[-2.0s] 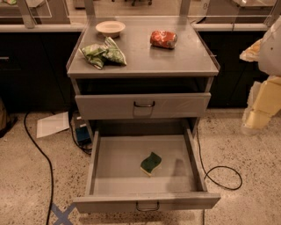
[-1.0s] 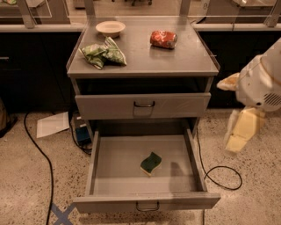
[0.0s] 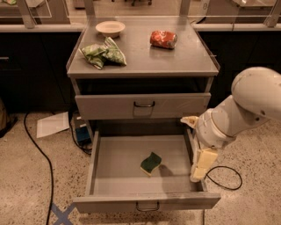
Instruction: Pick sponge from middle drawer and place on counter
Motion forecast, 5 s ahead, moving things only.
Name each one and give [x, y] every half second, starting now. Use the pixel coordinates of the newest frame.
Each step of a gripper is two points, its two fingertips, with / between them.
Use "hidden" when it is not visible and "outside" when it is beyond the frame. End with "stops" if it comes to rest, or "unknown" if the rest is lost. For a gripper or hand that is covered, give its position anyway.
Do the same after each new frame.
robot gripper: [181, 120]/[195, 180] [182, 118]/[194, 178] [176, 121]/[189, 179] [169, 125]/[182, 179] [163, 126]/[176, 174] [159, 127]/[171, 172] [159, 130]/[170, 174] [151, 133]/[163, 174] [145, 136]/[158, 175] [145, 141]/[158, 178] [147, 142]/[158, 180]

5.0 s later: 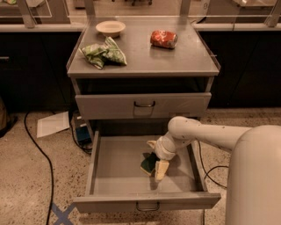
green and yellow sponge: [151, 163] [151, 163] [151, 163] [151, 163] [151, 163] [151, 164] [150, 165] [151, 164] [152, 162] [153, 156] [155, 144]
robot gripper: [147, 142]/[158, 180] [145, 144]/[155, 181] [143, 146]/[153, 182] [142, 148]/[152, 183] [142, 151]/[152, 185] [143, 155]/[152, 185] [143, 161]/[149, 179] [143, 160]/[149, 177] [146, 157]/[151, 174] [148, 150]/[153, 168] [148, 135]/[154, 156]

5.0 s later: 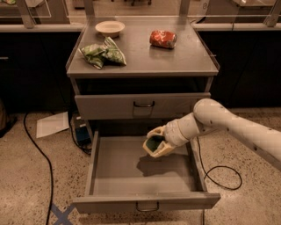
green and yellow sponge: [155, 144] [154, 129] [155, 122] [152, 108] [151, 84] [152, 63] [151, 50] [149, 45] [149, 48] [145, 61] [146, 61]
robot gripper: [148, 135]/[154, 156] [146, 121]/[153, 142] [145, 114]/[154, 136] [142, 101]/[151, 123] [141, 77]/[152, 100] [141, 55]/[153, 80] [141, 41]/[152, 65] [140, 38]/[149, 60] [140, 41]/[148, 63] [136, 54]/[144, 74] [137, 54]/[145, 74]

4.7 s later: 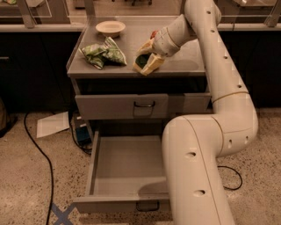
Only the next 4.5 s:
green and yellow sponge: [145, 61] [146, 61] [148, 54] [149, 48] [148, 50] [147, 57] stops
robot gripper: [136, 54]/[144, 74] [138, 53]/[145, 74] [140, 46]/[147, 68] [141, 40]/[148, 62] [142, 41]/[147, 63] [142, 48]/[146, 70] [142, 50]/[145, 71] [141, 51]/[145, 71] [141, 51]/[145, 71] [142, 49]/[145, 70]

